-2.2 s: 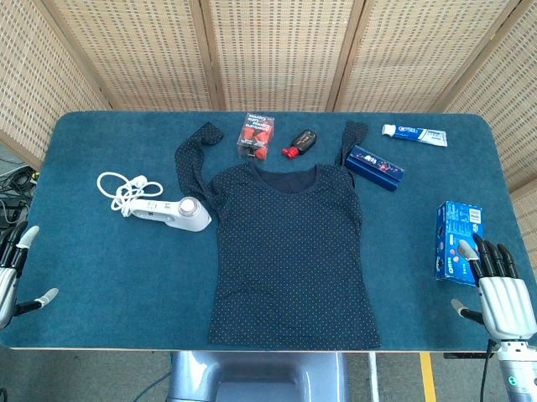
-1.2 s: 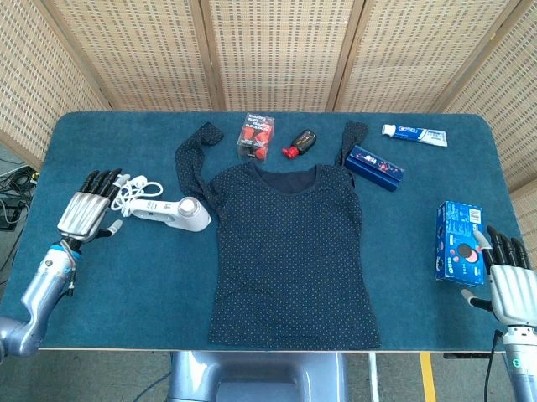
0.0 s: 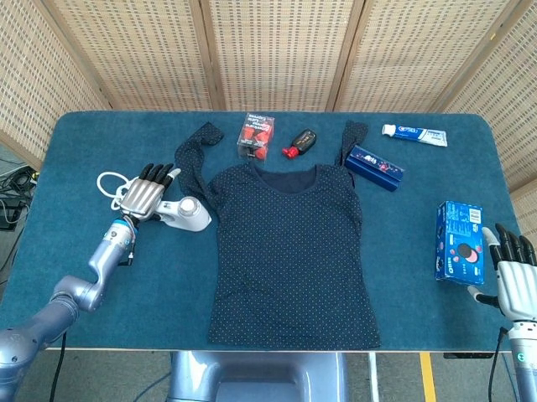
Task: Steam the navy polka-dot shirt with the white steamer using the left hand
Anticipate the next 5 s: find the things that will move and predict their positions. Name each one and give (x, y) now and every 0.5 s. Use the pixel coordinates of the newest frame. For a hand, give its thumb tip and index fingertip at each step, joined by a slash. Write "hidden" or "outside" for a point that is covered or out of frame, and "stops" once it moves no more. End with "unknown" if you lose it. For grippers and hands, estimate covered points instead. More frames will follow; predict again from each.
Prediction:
white handheld steamer: (170, 213) (172, 210) (174, 208) (175, 206) (189, 207) (228, 217) (276, 234) (297, 252) (297, 262) (284, 278) (269, 280)
left robot hand: (167, 218)/(180, 170) (170, 215)/(179, 183) (171, 213)/(177, 193) (171, 211)/(178, 193) (183, 211)/(193, 193) (222, 220)/(233, 203) (270, 238)/(281, 222) (290, 255)/(302, 242) (290, 264)/(303, 252) (279, 277)/(292, 267) (265, 280)/(277, 269)
right robot hand: (470, 287)/(484, 229) (470, 287)/(484, 229) (469, 288)/(483, 229) (468, 288)/(482, 229) (470, 286)/(487, 226) (476, 285)/(495, 225) (483, 284)/(505, 224) stops

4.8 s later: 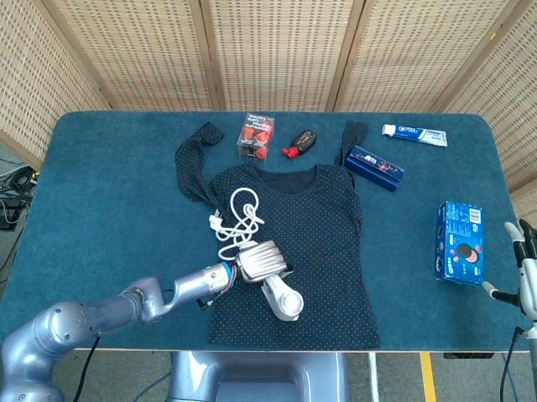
white handheld steamer: (274, 286) (262, 274) (251, 262) (256, 284) (258, 295) (246, 276) (235, 274) (230, 285) (230, 282) (231, 275) (237, 291)
left robot hand: (270, 285)/(284, 275) (258, 274)/(270, 263) (246, 262)/(259, 251) (252, 284)/(265, 274) (254, 293)/(267, 284) (241, 277)/(254, 265) (230, 275)/(243, 263) (226, 284)/(240, 272) (226, 281)/(240, 270) (226, 275)/(240, 263) (232, 290)/(247, 279)

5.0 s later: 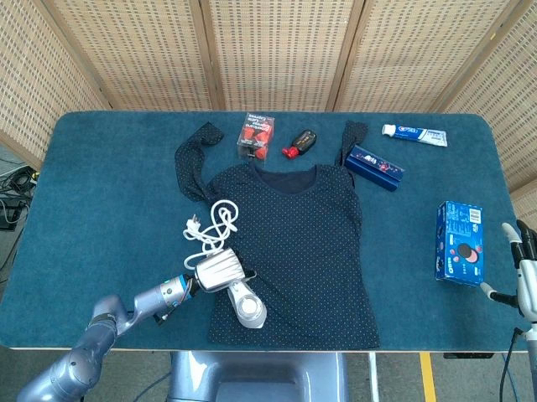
white handheld steamer: (237, 292) (237, 290) (225, 275) (230, 288) (235, 288) (213, 242) (149, 199) (120, 198) (131, 209) (133, 222) (131, 236)
left robot hand: (232, 291)/(248, 280) (232, 289)/(248, 277) (220, 275)/(234, 262) (226, 287)/(241, 275) (231, 288)/(246, 275) (206, 243)/(221, 227) (138, 202)/(149, 183) (112, 203)/(118, 186) (123, 214)/(129, 197) (125, 226)/(131, 206) (121, 240)/(138, 202)
right robot hand: (482, 285)/(504, 224) (482, 284)/(504, 224) (480, 285)/(500, 225) (480, 285)/(501, 225) (480, 285)/(502, 224) (478, 286)/(498, 225) (472, 287)/(491, 227) (467, 289)/(482, 229) (466, 290)/(481, 230) (464, 290)/(478, 230) (460, 291)/(475, 232)

